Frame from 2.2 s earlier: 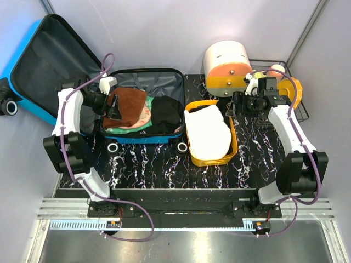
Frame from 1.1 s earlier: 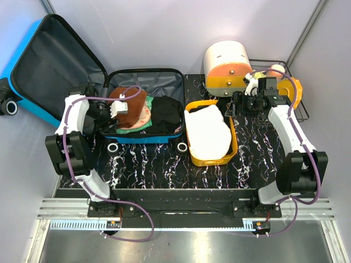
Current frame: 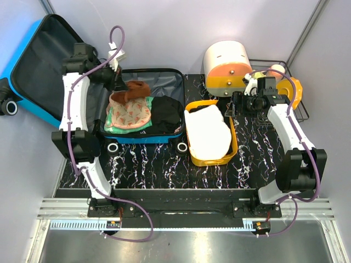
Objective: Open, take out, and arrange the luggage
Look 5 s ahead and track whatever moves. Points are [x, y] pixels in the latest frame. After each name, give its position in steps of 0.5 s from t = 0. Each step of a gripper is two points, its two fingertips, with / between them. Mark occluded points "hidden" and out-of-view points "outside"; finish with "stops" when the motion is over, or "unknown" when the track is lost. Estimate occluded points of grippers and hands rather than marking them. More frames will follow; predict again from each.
brown towel: [132, 91] [161, 84] [183, 94] [204, 114] [214, 131] [213, 134] stops
peach floral pouch: [130, 110] [130, 110] [130, 110] [130, 110] [130, 110] [130, 110] [130, 110] [130, 110] [130, 108] [147, 98] [188, 112]
left gripper: [128, 90]/[128, 88] [162, 73]/[162, 71] [193, 87]/[193, 84] [212, 118]/[214, 117] [213, 148]/[215, 138] [189, 125]/[191, 114] [148, 111]/[148, 100] [126, 108]/[128, 98] [125, 107]/[129, 102] [143, 97]/[144, 95] [184, 108]/[185, 106]
right gripper: [225, 116]/[227, 105] [225, 116]/[227, 105] [226, 120]/[227, 108] [231, 127]/[231, 114] [232, 129]/[231, 116] [226, 117]/[227, 106] [213, 126]/[215, 113] [207, 129]/[209, 115] [209, 125]/[210, 111] [217, 118]/[219, 105] [230, 109]/[231, 99]

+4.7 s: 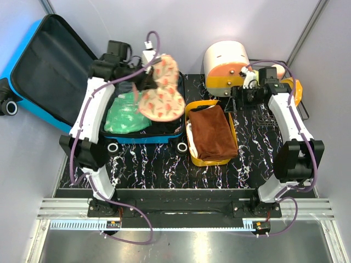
peach floral pouch: [162, 91] [211, 130] [210, 134] stops
green tie-dye cloth: [129, 113] [129, 113] [129, 113] [129, 113] [129, 113] [129, 113] [129, 113] [129, 111] [128, 107] [139, 96] [150, 109]
left gripper: [157, 88]/[157, 86] [207, 126]/[209, 124] [208, 130]/[211, 120] [209, 144]/[214, 136] [206, 141]/[211, 132] [177, 120]/[184, 113] [135, 124]/[145, 118] [122, 124]/[130, 117] [123, 108]/[126, 106] [134, 93]/[134, 91] [157, 109]/[158, 107]
right gripper: [224, 112]/[226, 100] [234, 107]/[236, 98] [225, 112]/[227, 101] [217, 118]/[217, 108] [215, 120]/[214, 110] [211, 116]/[213, 105] [210, 113]/[214, 102] [209, 110]/[213, 100] [208, 105]/[211, 95] [205, 102]/[208, 92] [186, 99]/[191, 90]

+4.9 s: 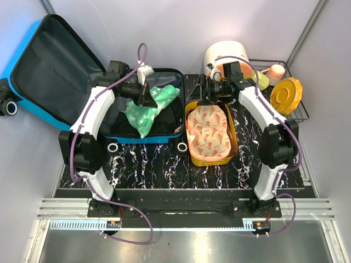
green tie-dye cloth: [150, 108] [153, 116] [155, 121] [155, 121] [156, 122] [156, 121] [159, 118] [181, 115] [200, 122] [211, 125] [211, 126]
left gripper: [156, 107]/[157, 105] [161, 119]/[162, 117] [163, 126]/[165, 124] [163, 127]/[165, 125] [163, 127]/[165, 125] [162, 127]/[164, 125] [154, 129]/[164, 127] [139, 123]/[154, 119] [143, 125]/[157, 124] [144, 124]/[158, 124] [149, 116]/[162, 112]
right gripper: [187, 99]/[192, 90] [179, 101]/[185, 90] [174, 101]/[180, 90] [170, 102]/[177, 91] [171, 109]/[173, 97] [171, 111]/[172, 104] [170, 103]/[171, 100] [200, 109]/[201, 107] [220, 129]/[221, 127] [231, 135]/[232, 132] [226, 122]/[231, 109]

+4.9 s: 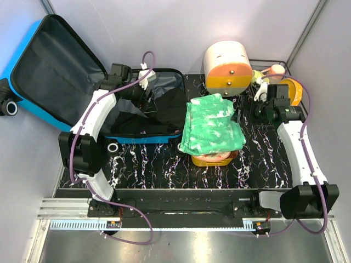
plain black garment: [167, 108] [165, 110] [160, 106] [158, 101] [157, 97] [157, 102] [165, 103] [179, 99] [193, 95] [209, 113] [214, 126]
left gripper: [144, 113]/[158, 111] [167, 125]/[179, 119] [141, 107]/[145, 105] [142, 96]/[146, 94] [144, 86]/[148, 84] [142, 105]/[150, 102] [149, 111]/[158, 108] [161, 105]/[168, 102] [173, 100]/[177, 97] [190, 113]/[195, 109] [188, 128]/[198, 126]
right gripper: [231, 120]/[235, 108] [208, 129]/[212, 116] [207, 131]/[211, 118] [206, 131]/[210, 118] [206, 130]/[210, 117] [205, 130]/[209, 117] [211, 124]/[215, 111] [222, 113]/[227, 101] [232, 101]/[238, 91] [237, 99]/[243, 88] [221, 118]/[228, 107]

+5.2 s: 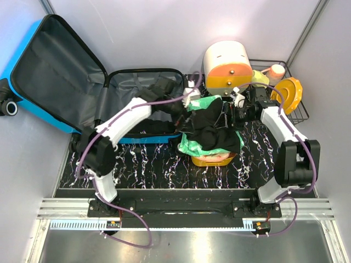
black shirt with flower print: [145, 125] [145, 125] [145, 125] [146, 125] [146, 124] [147, 112] [149, 102] [150, 96] [151, 90] [157, 88] [165, 89]
left gripper: [184, 131]/[195, 130] [135, 131]/[149, 127] [141, 142]/[152, 132] [142, 138]/[151, 129] [142, 133]/[148, 129] [144, 115]/[148, 113] [145, 98]/[148, 96] [145, 85]/[147, 82] [146, 72]/[146, 68] [152, 68]/[152, 65] [162, 68]/[162, 66]
right gripper: [214, 127]/[220, 116] [213, 128]/[219, 116] [213, 126]/[218, 114] [213, 125]/[218, 113] [212, 125]/[217, 113] [212, 125]/[217, 113] [212, 124]/[217, 112] [213, 122]/[218, 110] [213, 120]/[218, 108] [210, 93]/[217, 84] [176, 95]/[182, 87]

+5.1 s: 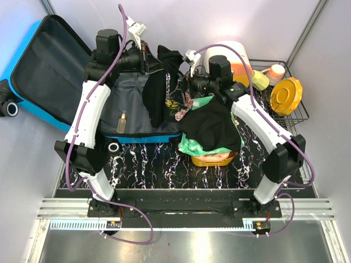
brown towel: [213, 134] [213, 134] [213, 134] [213, 134] [213, 134] [213, 134] [215, 135] [235, 141] hidden hidden hidden
peach floral pouch: [208, 133] [208, 133] [208, 133] [208, 133] [208, 133] [209, 133] [211, 134] [232, 140] [253, 150] [279, 159] [302, 166]
green tie-dye cloth: [210, 127] [210, 127] [210, 127] [210, 127] [210, 127] [211, 127] [213, 128] [233, 135] [254, 145] [280, 154] [303, 161]
plain black garment: [212, 125] [212, 125] [212, 125] [212, 125] [212, 125] [212, 126] [214, 128] [234, 135] [255, 145] [280, 154] [304, 161]
black shirt with flower print: [167, 89] [180, 81] [189, 97] [199, 113] [207, 127] [208, 129] [211, 131] [233, 138] [254, 147] [278, 155] [303, 162]
yellow basket: [211, 133] [211, 133] [211, 133] [211, 133] [211, 133] [212, 133] [214, 134] [234, 140] [254, 151] [278, 160] [300, 166]
left gripper: [165, 68]/[165, 66] [172, 59]/[171, 56] [179, 76]/[178, 73] [187, 94]/[186, 91] [194, 109]/[194, 105] [184, 104]/[183, 98] [175, 99]/[171, 92] [168, 98]/[165, 91] [169, 100]/[165, 92] [168, 101]/[163, 94] [166, 102]/[161, 95]
right gripper: [167, 98]/[173, 89] [183, 88]/[185, 85] [196, 94]/[199, 90] [209, 100]/[212, 96] [221, 102]/[226, 95] [212, 117]/[214, 106] [206, 132]/[204, 117] [230, 138]/[227, 124] [252, 148]/[248, 133] [272, 154]/[268, 139] [285, 156]/[280, 142]

